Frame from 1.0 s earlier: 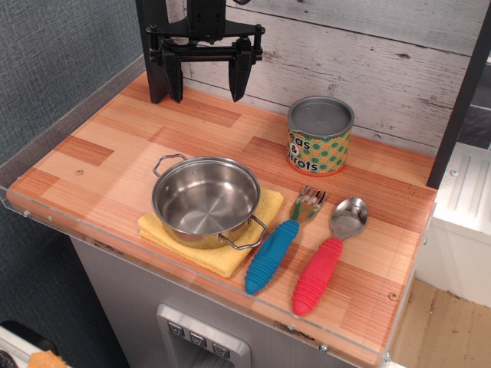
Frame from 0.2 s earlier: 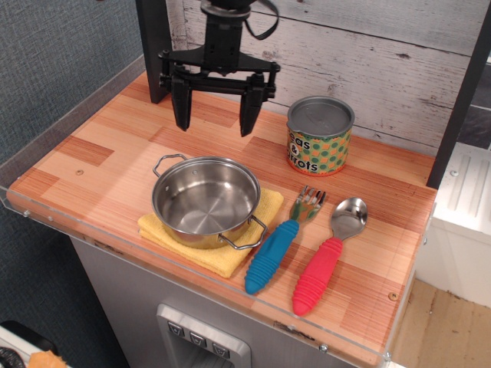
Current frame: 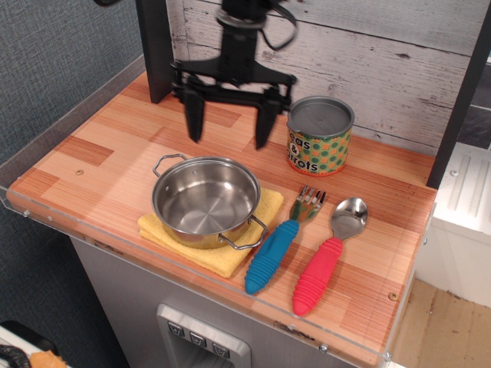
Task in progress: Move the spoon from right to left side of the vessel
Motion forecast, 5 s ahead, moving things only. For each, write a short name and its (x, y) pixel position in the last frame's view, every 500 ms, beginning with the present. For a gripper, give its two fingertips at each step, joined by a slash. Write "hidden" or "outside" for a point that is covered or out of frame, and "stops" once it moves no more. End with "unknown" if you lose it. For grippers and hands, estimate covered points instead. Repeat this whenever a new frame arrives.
spoon with red handle: (330, 255) (330, 255) (330, 255) (330, 255) (333, 256) (340, 259) (332, 254) (291, 210) (233, 166) (188, 136) (147, 124)
black robot gripper: (195, 141)/(259, 149) (255, 183)/(324, 199) (290, 227)/(358, 250) (299, 249)/(364, 273) (305, 264)/(367, 288) (316, 264)/(359, 280) (315, 260)/(346, 270) (272, 220)/(305, 227) (215, 176)/(248, 179) (172, 142)/(202, 147) (132, 128)/(160, 136)

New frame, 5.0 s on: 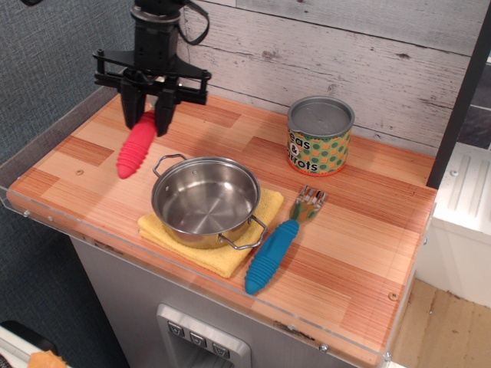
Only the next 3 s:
spoon with red handle: (147, 124) (135, 134) (131, 149) (129, 169) (127, 176) stops
black robot gripper: (132, 128)/(160, 136) (121, 136)/(146, 145) (119, 152)/(141, 159) (116, 169)/(138, 178) (113, 176)/(135, 184) (98, 176)/(138, 184) (89, 166)/(136, 173)

